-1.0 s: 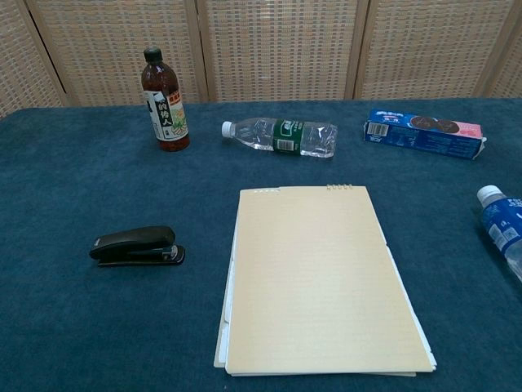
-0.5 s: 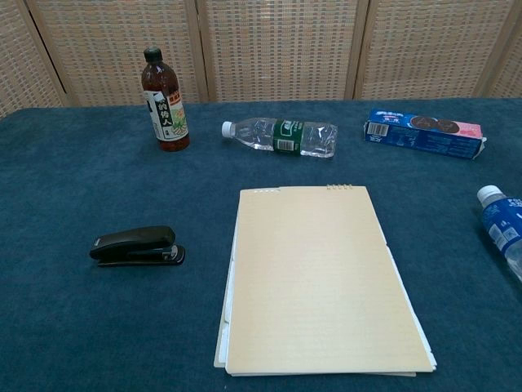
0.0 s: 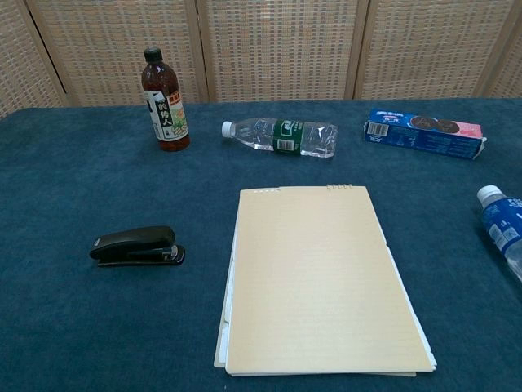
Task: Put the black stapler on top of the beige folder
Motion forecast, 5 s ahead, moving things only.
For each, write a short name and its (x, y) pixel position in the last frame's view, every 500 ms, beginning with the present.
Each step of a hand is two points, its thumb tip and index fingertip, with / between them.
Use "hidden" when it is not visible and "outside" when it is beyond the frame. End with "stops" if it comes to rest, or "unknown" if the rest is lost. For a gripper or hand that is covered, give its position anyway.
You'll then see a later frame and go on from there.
black stapler: (137, 247) (137, 247) (137, 247) (137, 247) (144, 245) (165, 226) (220, 217) (283, 243) (299, 266) (296, 272) (296, 272)
silver five-fingered robot hand: outside (0, 200)/(16, 123) (79, 242)/(107, 163) (137, 262)/(149, 212) (149, 257)/(161, 222) (171, 238)/(186, 207) (229, 231)/(241, 199) (301, 256)/(304, 226) (316, 281)/(325, 235) (272, 262)/(303, 169) (127, 202)/(147, 109)

